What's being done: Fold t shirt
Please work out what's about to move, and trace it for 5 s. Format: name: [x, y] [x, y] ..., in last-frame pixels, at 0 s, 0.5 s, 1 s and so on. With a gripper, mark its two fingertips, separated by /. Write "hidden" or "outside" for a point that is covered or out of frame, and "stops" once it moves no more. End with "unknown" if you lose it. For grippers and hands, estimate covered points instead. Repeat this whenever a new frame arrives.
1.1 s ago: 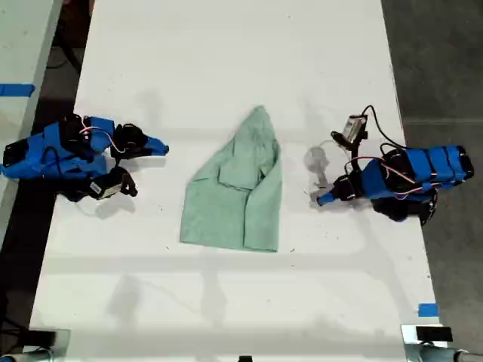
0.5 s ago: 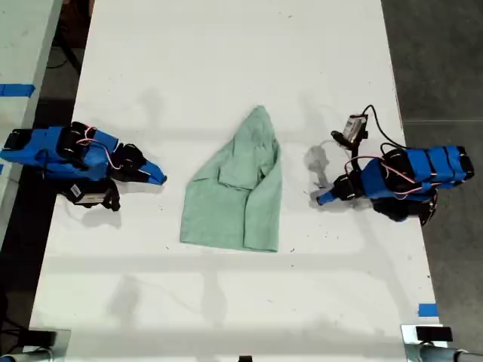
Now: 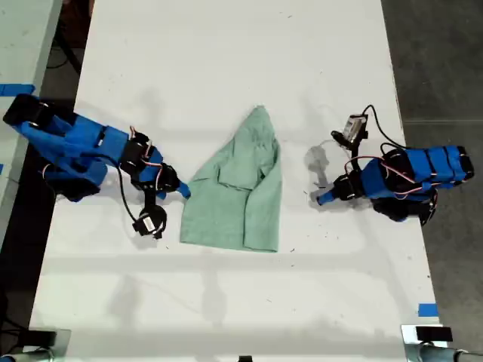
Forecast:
green t-shirt: [239, 192] [237, 192] [236, 192] [235, 192] [246, 194] [256, 197] stops
robot's left gripper: [173, 197]/[187, 197] [188, 207]/[203, 208] [196, 206]/[197, 206] [208, 202]/[209, 202] [235, 210]/[235, 210] [256, 215]/[258, 215] [257, 214]/[267, 215] [223, 189]/[226, 189] [167, 164]/[167, 164] [168, 159]/[168, 159] [168, 159]/[168, 159]

